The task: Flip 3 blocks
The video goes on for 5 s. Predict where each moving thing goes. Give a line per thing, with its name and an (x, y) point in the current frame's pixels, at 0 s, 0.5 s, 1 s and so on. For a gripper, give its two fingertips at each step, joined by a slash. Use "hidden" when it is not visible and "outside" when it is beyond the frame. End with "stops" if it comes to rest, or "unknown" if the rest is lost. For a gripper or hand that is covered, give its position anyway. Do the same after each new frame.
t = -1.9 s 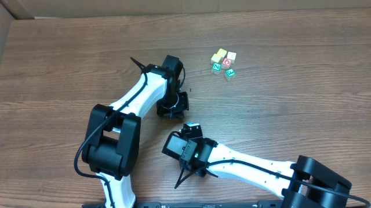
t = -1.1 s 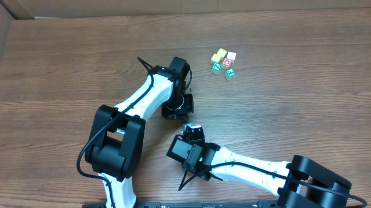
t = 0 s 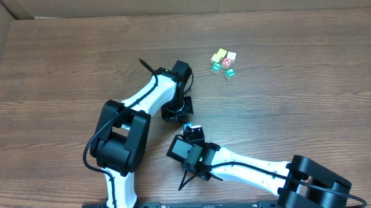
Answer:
robot's left gripper: (183, 121)/(183, 121) (186, 120)/(186, 120) (187, 119)/(187, 119) (187, 119)/(187, 119) (187, 119)/(187, 119) (186, 119)/(186, 119) (186, 119)/(186, 119) (186, 119)/(186, 119) (146, 90)/(159, 86) (126, 91)/(154, 82) (128, 83)/(155, 74)
robot's right gripper: (194, 156)/(194, 156) (193, 156)/(193, 156) (191, 154)/(191, 154) (191, 154)/(191, 154) (195, 156)/(195, 156) (191, 154)/(191, 154) (189, 150)/(189, 150) (190, 150)/(190, 150) (209, 112)/(215, 113) (253, 90)/(282, 100) (256, 89)/(285, 100)

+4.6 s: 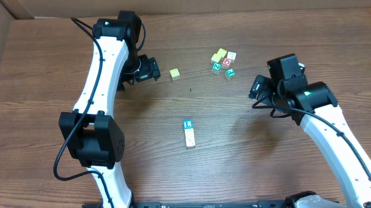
robot's right gripper: (256, 89)/(285, 100) (256, 89)/(285, 100) (256, 89)/(285, 100) (270, 83)/(300, 96) (332, 115)/(361, 126) (328, 126)/outside (292, 118)/(332, 107) (277, 115)/(310, 107) (269, 120)/(300, 114) stops

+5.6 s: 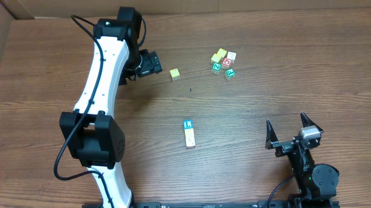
robot's left gripper: (129, 83)/(156, 73) (131, 74)/(162, 65) (88, 91)/(127, 80) (39, 167)/(82, 157) outside outside (28, 144)/(67, 152) (86, 117)/(113, 112) (107, 124)/(135, 120) stops

